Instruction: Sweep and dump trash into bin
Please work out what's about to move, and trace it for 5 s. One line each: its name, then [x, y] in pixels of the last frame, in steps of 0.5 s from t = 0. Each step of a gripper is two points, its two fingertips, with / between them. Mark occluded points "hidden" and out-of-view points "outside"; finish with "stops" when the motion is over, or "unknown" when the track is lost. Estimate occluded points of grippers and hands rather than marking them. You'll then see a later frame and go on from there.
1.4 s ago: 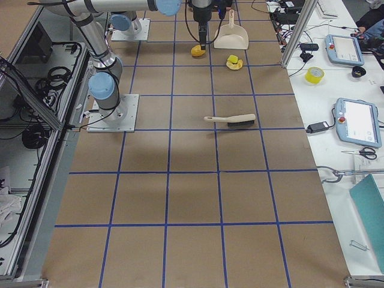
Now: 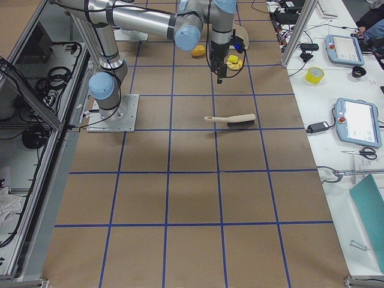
beige hand brush with black bristles: [233, 120] [233, 120] [233, 120] [233, 120] [233, 119] [233, 118] [232, 116] [233, 106] [234, 95] [235, 85] [234, 76]
robot's left gripper: outside [238, 3]/[228, 8] [242, 10]/[231, 14] [239, 19]/[228, 22] [237, 24]/[226, 26] [236, 29]/[225, 30] [234, 31]/[227, 32] [231, 31]/[230, 32] stops
robot's right gripper: [213, 72]/[219, 83] [217, 95]/[225, 107] [217, 111]/[224, 124] [217, 113]/[223, 127] [214, 115]/[219, 127] [214, 118]/[218, 126] [213, 120]/[215, 124] [215, 115]/[216, 119] [219, 96]/[220, 100] [216, 81]/[217, 84] [217, 71]/[217, 74]

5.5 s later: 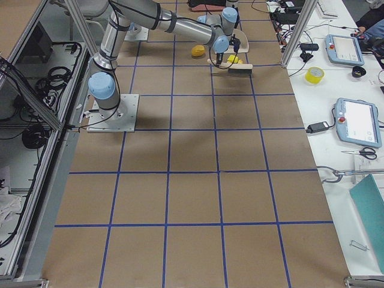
beige hand brush with black bristles: [234, 68] [231, 57] [228, 46] [227, 42] [223, 48] [218, 54] [210, 58] [200, 55] [202, 49] [204, 42] [205, 40]
beige dustpan: [232, 39] [232, 39] [231, 39] [230, 39] [224, 38] [217, 36] [210, 35] [206, 35] stops
yellow sponge piece: [233, 59] [235, 50] [238, 42] hidden hidden hidden [217, 37] [213, 38] stops
curved yellow-orange pastry: [236, 62] hidden hidden hidden hidden hidden [214, 42] [211, 43] hidden hidden hidden
robot's left gripper: [228, 34]/[227, 34] [228, 34]/[227, 34] [228, 34]/[227, 34] [228, 33]/[227, 33] [225, 29]/[224, 29] [217, 28]/[216, 28] [208, 29]/[207, 29] stops
robot's right gripper: [217, 64]/[217, 67] [214, 52]/[213, 55] [213, 40]/[212, 43] [212, 36]/[211, 38] [214, 39]/[214, 42] [208, 46]/[207, 49] [192, 54]/[191, 57] [182, 51]/[181, 54] [183, 47]/[182, 50] [188, 36]/[187, 39] [189, 33]/[188, 36]

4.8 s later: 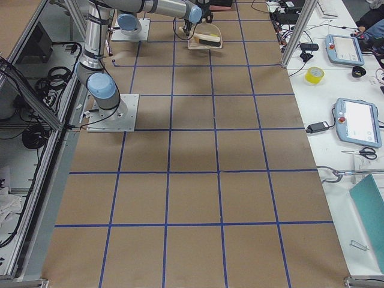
beige hand brush with black bristles: [205, 39] [206, 42] [209, 45] [221, 56] [233, 66] [239, 81] [240, 101] [239, 110] [238, 114] [237, 117] [237, 118]
robot's left gripper: [205, 29]/[204, 29] [205, 28]/[204, 28] [206, 27]/[205, 27] [209, 22]/[208, 23] [214, 9]/[213, 9] outside outside outside outside outside outside
robot's right gripper: [189, 33]/[188, 36] [190, 35]/[189, 38] [193, 39]/[192, 42] [203, 45]/[202, 48] [215, 60]/[215, 63] [220, 80]/[220, 84] [221, 98]/[221, 102] [219, 106]/[219, 110] [219, 111]/[219, 115] [218, 114]/[218, 118] [218, 114]/[218, 118]

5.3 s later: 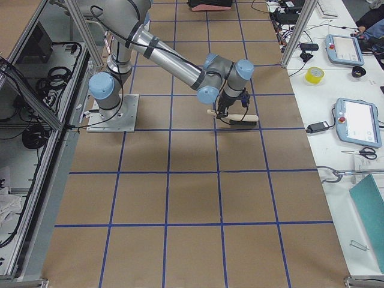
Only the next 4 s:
beige dustpan: hidden hidden hidden [236, 21] [236, 27] [235, 33] stops
robot's left gripper: outside outside outside [235, 16]/[234, 17] [235, 23]/[234, 23] [235, 28]/[233, 28] [237, 25]/[230, 25] [231, 14]/[223, 15] outside
robot's right gripper: [217, 114]/[218, 118] [217, 114]/[218, 119] [218, 110]/[219, 121] [223, 104]/[224, 117] [225, 76]/[226, 89] [217, 51]/[217, 62] [215, 43]/[216, 55] [210, 39]/[210, 51] [209, 39]/[209, 51]

